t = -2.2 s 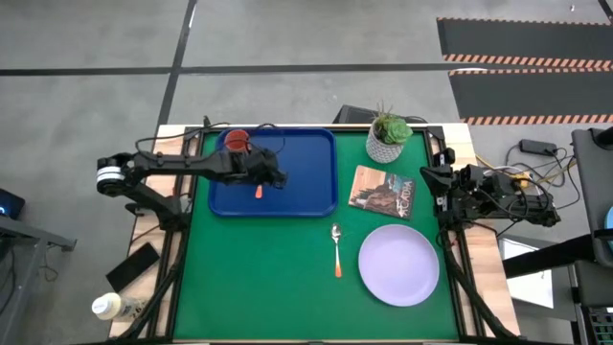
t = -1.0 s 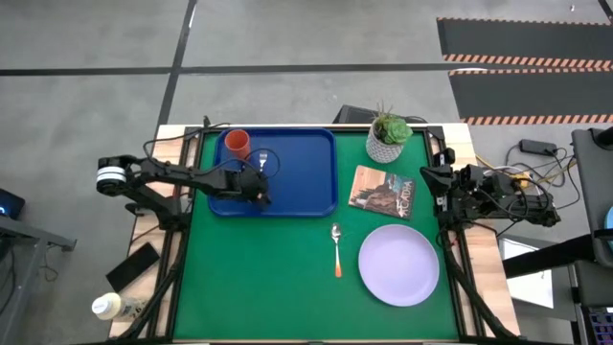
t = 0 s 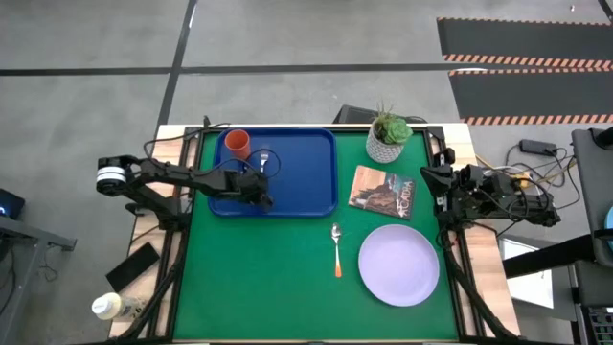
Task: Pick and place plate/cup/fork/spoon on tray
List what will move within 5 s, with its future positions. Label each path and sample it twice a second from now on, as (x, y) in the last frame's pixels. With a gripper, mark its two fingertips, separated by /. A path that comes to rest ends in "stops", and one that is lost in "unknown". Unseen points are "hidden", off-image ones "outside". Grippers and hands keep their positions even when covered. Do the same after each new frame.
robot's left gripper: (259, 195)/(259, 195) (265, 199)/(265, 199) (267, 204)/(267, 204) (287, 220)/(287, 220) (288, 218)/(288, 218) (288, 219)/(288, 219) (285, 220)/(285, 220) (272, 216)/(272, 216) (269, 219)/(269, 219) (270, 218)/(270, 218) (275, 218)/(275, 218)
robot's right gripper: (422, 170)/(422, 170) (422, 170)/(422, 170) (422, 170)/(422, 169) (424, 169)/(424, 169) (426, 180)/(426, 179) (389, 185)/(389, 184) (347, 201)/(346, 200) (312, 230)/(312, 229) (341, 251)/(342, 250) (335, 253)/(335, 252) (334, 251)/(335, 248)

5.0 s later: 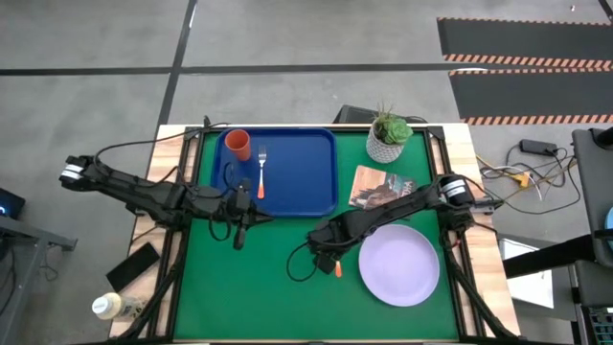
spoon with orange handle: (337, 250) (337, 250) (337, 250) (338, 250) (337, 249) (328, 237) (315, 194) (312, 167) (306, 163) (309, 166) (318, 171)
robot's right gripper: (334, 251)/(335, 248) (328, 254)/(335, 248) (333, 249)/(340, 244) (333, 249)/(338, 246) (333, 248)/(333, 248) (326, 235)/(326, 235) (317, 181)/(317, 181) (309, 153)/(309, 153) (296, 155)/(296, 155) (316, 155)/(316, 155) (317, 161)/(317, 161)

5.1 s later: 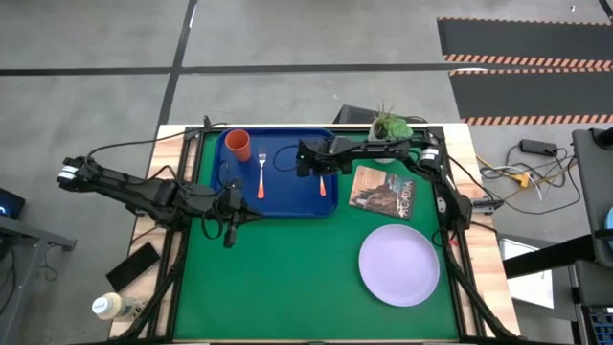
robot's left gripper: (265, 217)/(265, 217) (265, 217)/(265, 217) (265, 217)/(265, 217) (266, 217)/(266, 217) (284, 221)/(284, 221) (303, 209)/(303, 209) (325, 191)/(325, 191) (324, 181)/(324, 181) (318, 169)/(318, 169) (316, 172)/(321, 174) (313, 169)/(320, 172)
robot's right gripper: (317, 163)/(317, 163) (314, 166)/(315, 166) (310, 166)/(315, 166) (337, 167)/(340, 164) (345, 199)/(346, 198) (348, 194)/(349, 193) (366, 194)/(366, 192) (374, 195)/(374, 194) stops

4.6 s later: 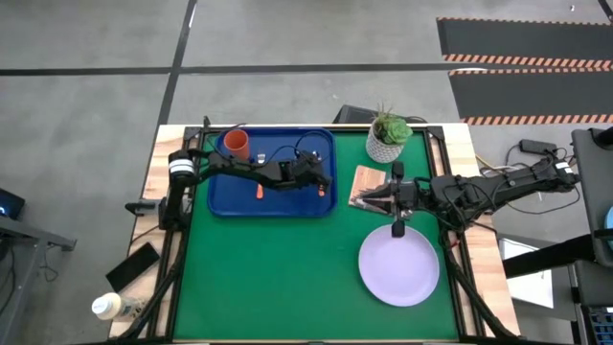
robot's left gripper: (315, 170)/(322, 173) (312, 170)/(319, 173) (312, 170)/(320, 173) (316, 171)/(323, 175) (314, 164)/(321, 169) (304, 126)/(311, 130) (327, 116)/(332, 119) (317, 168)/(324, 171) (316, 174)/(323, 178) (313, 174)/(321, 178) (314, 175)/(317, 177)

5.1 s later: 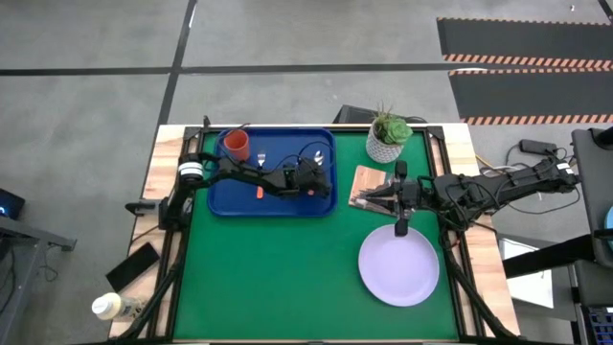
robot's left gripper: (314, 175)/(317, 176) (318, 177)/(320, 178) (318, 178)/(324, 181) (311, 194)/(313, 197) (315, 197)/(315, 197) (321, 195)/(321, 195) (324, 211)/(324, 211) (299, 222)/(299, 222) (279, 206)/(279, 206) stops
robot's right gripper: (379, 193)/(379, 192) (379, 193)/(379, 192) (379, 193)/(379, 192) (379, 193)/(379, 192) (379, 193)/(379, 192) (379, 193)/(379, 192) (378, 194)/(378, 192) (367, 201)/(367, 199) (351, 243)/(351, 242) (359, 253)/(360, 252) (357, 272)/(360, 265)

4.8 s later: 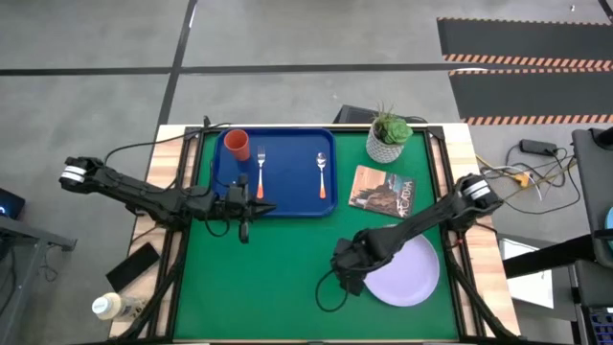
lavender plate: (398, 265) (398, 265) (398, 257) (397, 249) (397, 241) (354, 224) (317, 207) (298, 189) (281, 177) (284, 174) (287, 171)
robot's right gripper: (357, 268)/(358, 265) (358, 274)/(363, 263) (361, 280)/(368, 272) (366, 280)/(367, 278) (380, 270)/(380, 270) (361, 257)/(361, 257) (330, 242)/(330, 242) (313, 218)/(313, 218) (295, 202)/(295, 202) (296, 199)/(296, 199) (299, 195)/(299, 195)

